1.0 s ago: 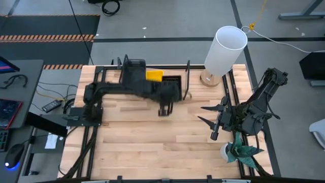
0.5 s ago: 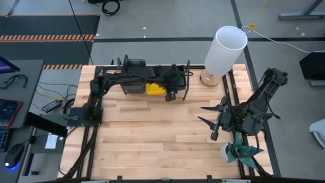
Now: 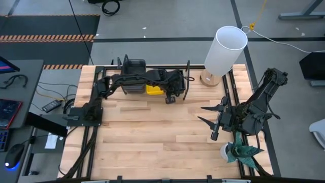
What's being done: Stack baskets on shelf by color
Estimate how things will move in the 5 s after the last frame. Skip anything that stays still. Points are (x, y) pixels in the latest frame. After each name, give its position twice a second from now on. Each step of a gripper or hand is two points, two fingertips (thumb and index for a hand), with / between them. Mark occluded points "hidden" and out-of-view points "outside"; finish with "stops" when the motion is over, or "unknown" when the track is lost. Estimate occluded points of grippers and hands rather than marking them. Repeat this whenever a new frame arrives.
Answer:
robot's left gripper: (175, 92)/(175, 93) (174, 91)/(174, 96) (174, 99)/(174, 104) (165, 104)/(166, 109) (155, 104)/(155, 108) (140, 99)/(140, 100) (129, 98)/(129, 98) (123, 97)/(123, 97) (123, 98)/(123, 98) (126, 98)/(126, 98) (126, 98)/(126, 99)
robot's right gripper: (198, 116)/(201, 108) (198, 116)/(201, 108) (201, 116)/(202, 110) (208, 110)/(208, 108) (206, 107)/(206, 106) (201, 103)/(201, 102) (198, 103)/(198, 102) (200, 101)/(200, 101) (199, 99)/(199, 98) stops

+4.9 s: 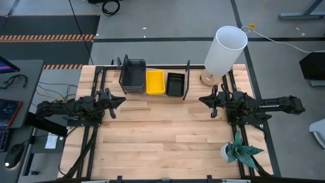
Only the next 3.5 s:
human hand: outside outside outside (1, 171)/(8, 166) (1, 167)/(9, 161) (1, 160)/(12, 152) (2, 157)/(13, 148) (2, 157)/(13, 148)

